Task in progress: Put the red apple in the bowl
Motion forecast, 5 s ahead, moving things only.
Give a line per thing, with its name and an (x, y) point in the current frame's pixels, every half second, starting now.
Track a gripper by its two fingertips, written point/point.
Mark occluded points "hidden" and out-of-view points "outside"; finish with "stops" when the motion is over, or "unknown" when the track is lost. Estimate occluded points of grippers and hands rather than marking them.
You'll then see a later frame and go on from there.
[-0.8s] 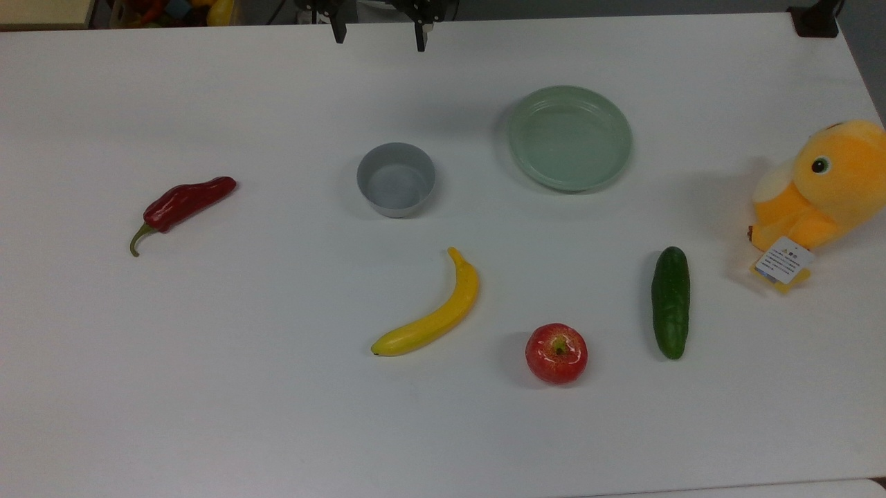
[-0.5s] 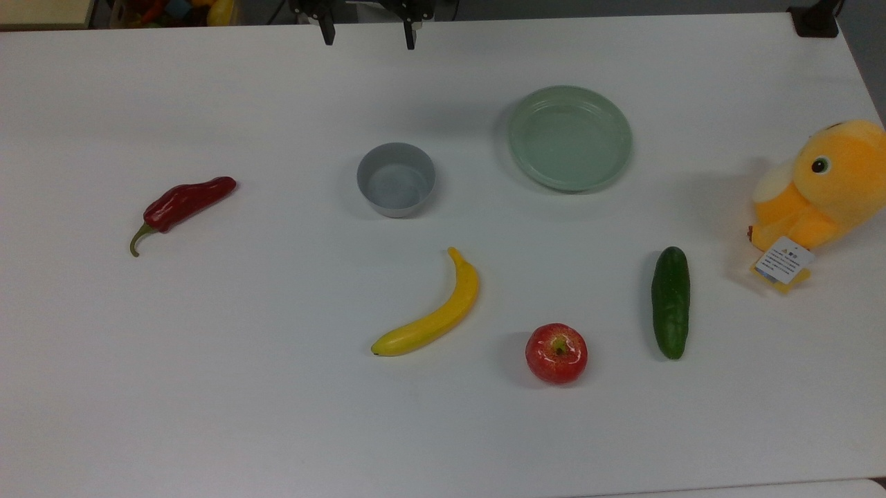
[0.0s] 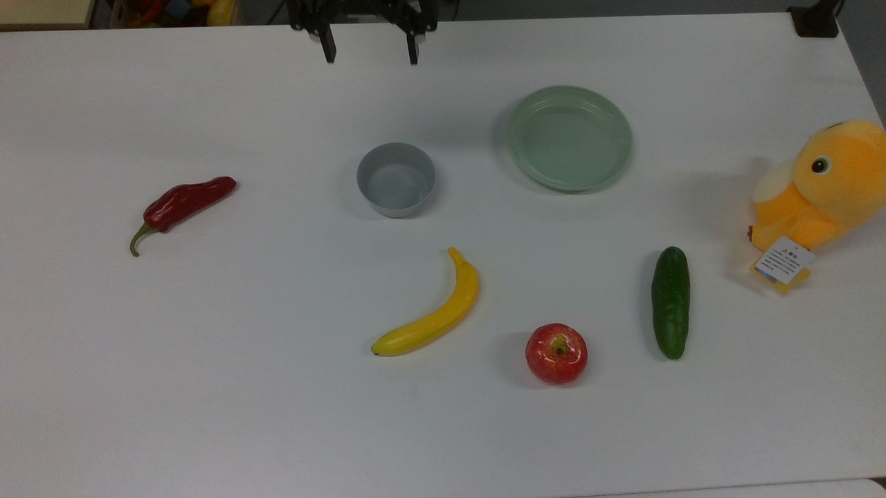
red apple: (556, 354) (556, 354) (556, 354) (556, 354) (556, 354) (556, 354) (554, 356) (554, 358) (532, 299) (461, 170) (403, 149)
gripper: (337, 62)/(412, 64) (389, 158)/(463, 153) (467, 256)/(537, 243) (497, 326)/(564, 312) (523, 340)/(586, 323) (525, 357)/(588, 339) (528, 364)/(584, 347) (536, 366)/(581, 351) (516, 314)/(565, 301) (441, 172)/(490, 166) (381, 153)/(427, 149)

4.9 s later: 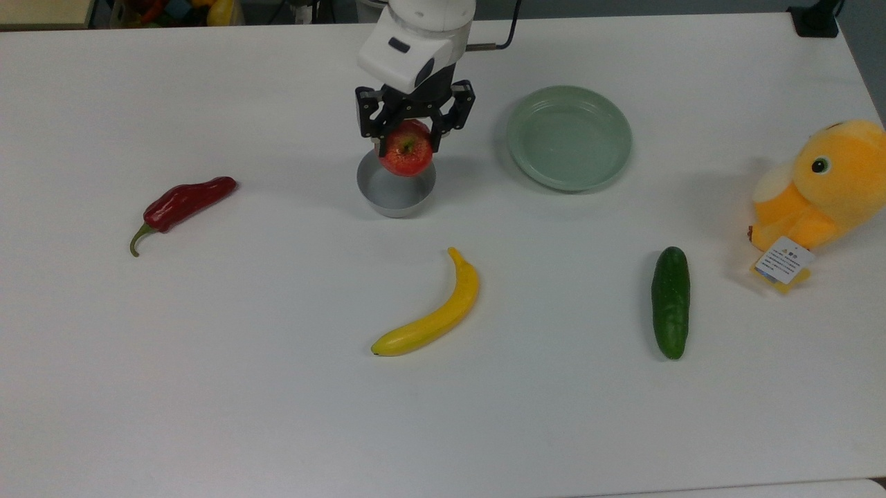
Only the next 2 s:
red apple: (404, 148) (397, 155) (403, 170) (406, 178) (406, 179)
gripper: (384, 152)/(431, 148) (376, 158)/(420, 154) (360, 150)/(419, 146) (341, 86)/(411, 89) (309, 19)/(384, 18)

